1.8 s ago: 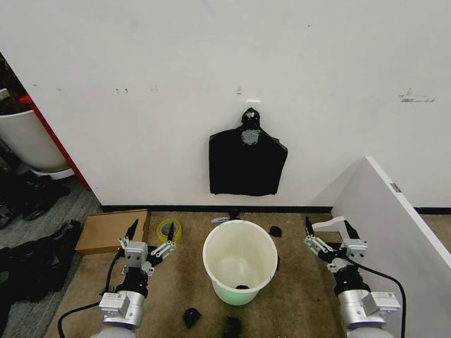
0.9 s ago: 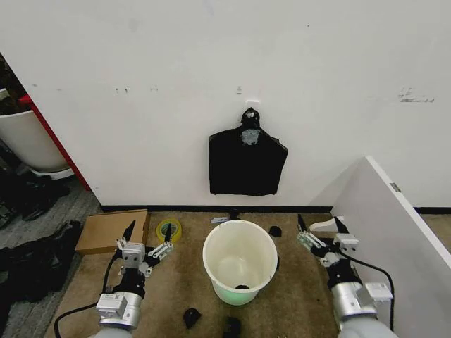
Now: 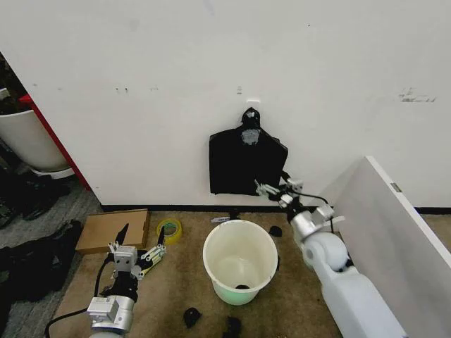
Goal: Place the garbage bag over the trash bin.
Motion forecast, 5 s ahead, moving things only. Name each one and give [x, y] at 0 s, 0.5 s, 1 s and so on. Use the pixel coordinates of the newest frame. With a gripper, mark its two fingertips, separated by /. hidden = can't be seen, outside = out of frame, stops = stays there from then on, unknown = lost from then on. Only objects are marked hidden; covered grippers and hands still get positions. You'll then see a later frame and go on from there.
black garbage bag: [247, 159] [247, 159] [247, 159] [247, 159] [248, 158] [249, 158] [248, 160] [248, 162] [246, 165] [245, 169] [247, 169]
robot's left gripper: [129, 226]/[162, 228] [129, 229]/[162, 231] [128, 232]/[161, 233] [129, 231]/[162, 232] [129, 230]/[162, 231] [130, 230]/[163, 231] [131, 229]/[164, 230] [131, 229]/[164, 230] [132, 228]/[165, 230] [133, 228]/[165, 229] [141, 220]/[173, 222]
robot's right gripper: [276, 170]/[254, 174] [264, 145]/[243, 148] [253, 135]/[233, 136] [252, 135]/[240, 135] [250, 137]/[249, 137] [249, 156]/[249, 157] [249, 182]/[249, 183] [242, 219]/[242, 219] [234, 237]/[234, 237] [231, 245]/[231, 246] [236, 242]/[236, 242]

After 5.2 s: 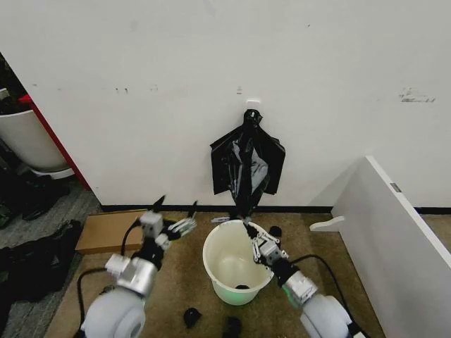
black garbage bag: [248, 168] [247, 168] [247, 168] [247, 168] [245, 168] [243, 167] [241, 167] [240, 167] [239, 167] [239, 168] [240, 174]
robot's left gripper: [162, 201]/[192, 205] [202, 179]/[228, 187] [217, 165]/[240, 171] [228, 171]/[237, 172] [233, 171]/[233, 171] [223, 163]/[224, 163] [223, 165]/[223, 165] [225, 165]/[225, 165] [222, 163]/[222, 163] [220, 166]/[221, 166] [212, 171]/[212, 171]
robot's right gripper: [244, 227]/[244, 227] [239, 222]/[239, 222] [239, 221]/[239, 221] [240, 221]/[240, 221] [241, 221]/[240, 222] [263, 219]/[246, 229] [275, 207]/[250, 211] [265, 186]/[249, 182] [257, 182]/[251, 179] [254, 180]/[254, 180] [263, 189]/[263, 189]

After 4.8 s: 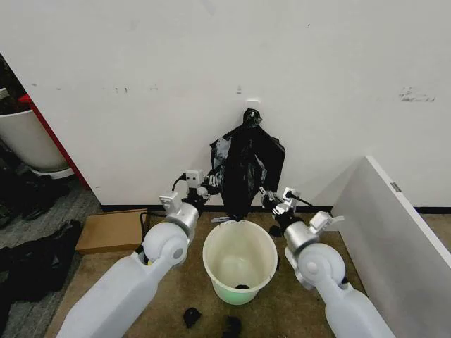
black garbage bag: [240, 170] [242, 179] [244, 201] [245, 201] [242, 214] [247, 227] [245, 240] [244, 253] [244, 263] [244, 273] [240, 274]
robot's left gripper: [218, 168]/[218, 168] [206, 178]/[206, 178] [210, 190]/[210, 190] [215, 181]/[215, 181] [220, 182]/[220, 182] [217, 201]/[218, 201] [206, 221]/[206, 221] [201, 254]/[201, 254] [201, 271]/[201, 271] [196, 286]/[197, 286] [192, 287]/[192, 287]
robot's right gripper: [258, 183]/[258, 183] [268, 198]/[268, 198] [280, 196]/[280, 196] [284, 186]/[284, 186] [282, 198]/[282, 198] [286, 203]/[286, 203] [286, 241]/[286, 241] [290, 265]/[290, 265] [292, 281]/[292, 281] [290, 293]/[290, 293] [287, 294]/[287, 294]

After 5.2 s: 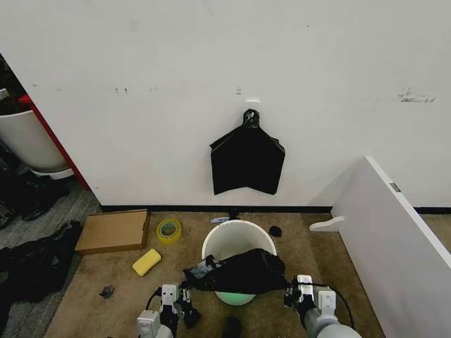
black garbage bag: [240, 273] [238, 269] [238, 271] [238, 271] [234, 268] stops
robot's left gripper: [189, 279]/[189, 279] [191, 268]/[191, 268] [186, 274]/[191, 274] [179, 287]/[198, 287] [148, 276]/[175, 272] [150, 267]/[176, 262] [152, 273]/[178, 270] [156, 259]/[183, 255] [150, 256]/[180, 252] [151, 265]/[182, 263] [153, 266]/[183, 263]
robot's right gripper: [285, 283]/[285, 283] [283, 278]/[283, 278] [284, 286]/[280, 286] [298, 286]/[279, 287] [309, 285]/[281, 285] [301, 280]/[274, 282] [293, 272]/[267, 278] [292, 255]/[266, 258] [289, 233]/[269, 236] [271, 229]/[254, 237] [258, 230]/[247, 235]

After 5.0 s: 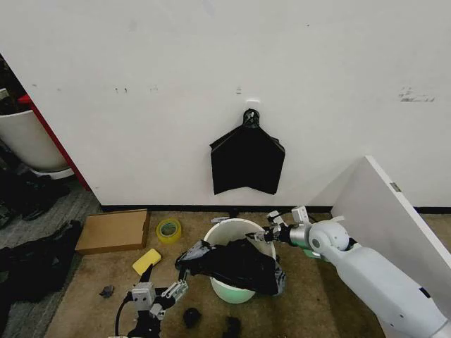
black garbage bag: [233, 265] [231, 267] [234, 252] [228, 239] [232, 240] [231, 244] [231, 247] [231, 248] [231, 248] [232, 250] [228, 249]
pale green plastic trash bin: [238, 260] [237, 261] [242, 249] [239, 243] [243, 246] [242, 251] stops
robot's left gripper: [153, 266]/[183, 263] [154, 266]/[184, 263] [153, 262]/[182, 258] [154, 261]/[183, 257] [155, 259]/[184, 256] [156, 259]/[185, 255] [165, 266]/[193, 264] [193, 276]/[217, 275] [211, 283]/[229, 283] [226, 276]/[231, 276] [225, 281]/[225, 280]
robot's right gripper: [258, 230]/[247, 235] [253, 232]/[252, 233] [262, 228]/[261, 228] [267, 233]/[266, 232] [274, 242]/[273, 242] [274, 248]/[270, 245] [285, 239]/[266, 232] [290, 237]/[264, 230] [289, 237]/[264, 231] [290, 240]/[265, 234] [292, 242]/[266, 235]

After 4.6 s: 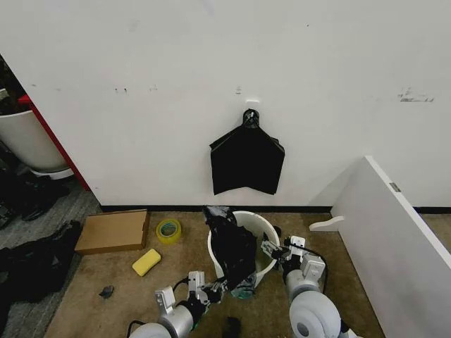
black garbage bag: [232, 250] [227, 249] [221, 248] stops
robot's left gripper: [228, 278]/[230, 278] [223, 279]/[223, 279] [206, 278]/[206, 278] [197, 273]/[197, 272] [191, 284]/[205, 282] [187, 274]/[214, 272] [186, 248]/[211, 243] [198, 245]/[221, 240] [198, 244]/[221, 239] [202, 245]/[218, 241] [210, 248]/[213, 247]

